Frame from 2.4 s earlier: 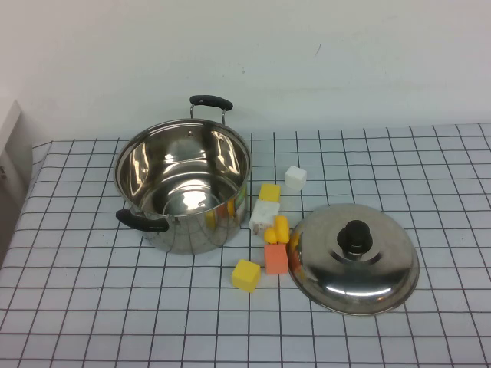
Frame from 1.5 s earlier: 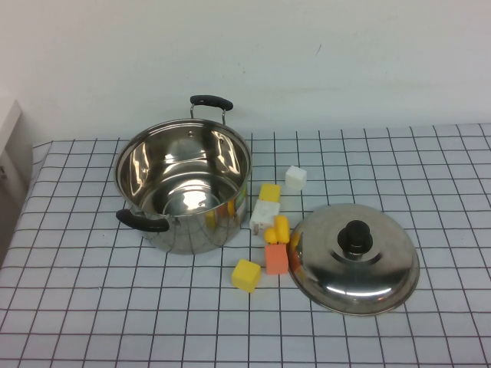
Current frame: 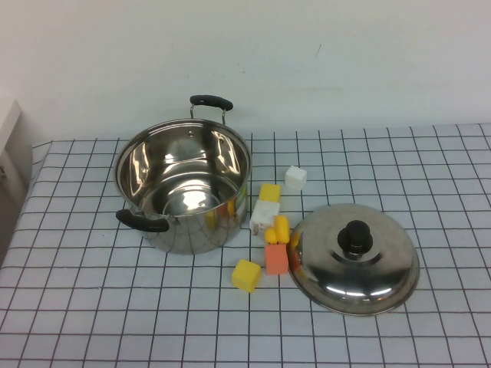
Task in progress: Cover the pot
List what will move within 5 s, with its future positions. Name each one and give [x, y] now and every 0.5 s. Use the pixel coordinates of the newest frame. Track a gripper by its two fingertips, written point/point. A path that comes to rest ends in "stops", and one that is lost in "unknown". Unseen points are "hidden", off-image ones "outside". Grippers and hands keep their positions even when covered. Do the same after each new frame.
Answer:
steel pot lid with black knob: [354, 259] [354, 259] [354, 259] [354, 259] [354, 259] [354, 259] [354, 259] [354, 257] [349, 207] [258, 153] [201, 142]
robot's right gripper: outside outside [439, 116]/[440, 116] [382, 187]/[384, 187] [361, 204]/[399, 198] [344, 211]/[379, 205] [341, 239]/[375, 232] [347, 235]/[372, 230] [348, 179]/[369, 171] [252, 118]/[269, 102] [168, 116]/[186, 102]

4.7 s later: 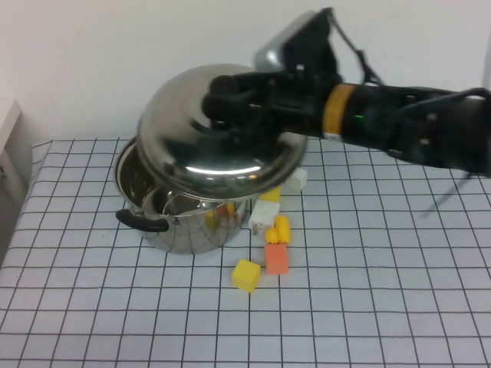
steel pot lid with black knob: [222, 132] [188, 148] [184, 151] [184, 157] [183, 163] [187, 163] [183, 163] [186, 163] [183, 163] stops
robot's right gripper: [207, 99]/[225, 83] [170, 120]/[189, 107] [168, 123]/[187, 114] [165, 131]/[184, 121] [163, 138]/[182, 128] [168, 138]/[186, 128] [163, 138]/[181, 128] [166, 138]/[184, 127] [163, 137]/[182, 126] [159, 137]/[177, 126] [155, 133]/[179, 120]

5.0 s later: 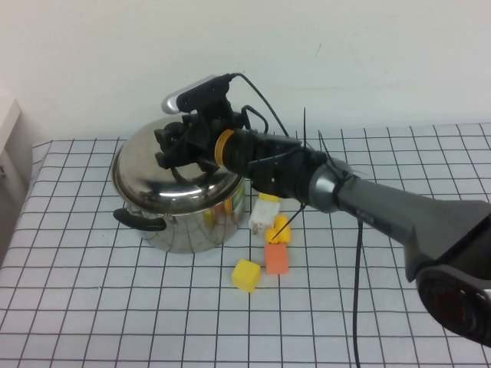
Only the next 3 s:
robot's right gripper: [155, 133]/[179, 120] [198, 91]/[204, 88] [402, 89]/[402, 89] outside outside outside outside

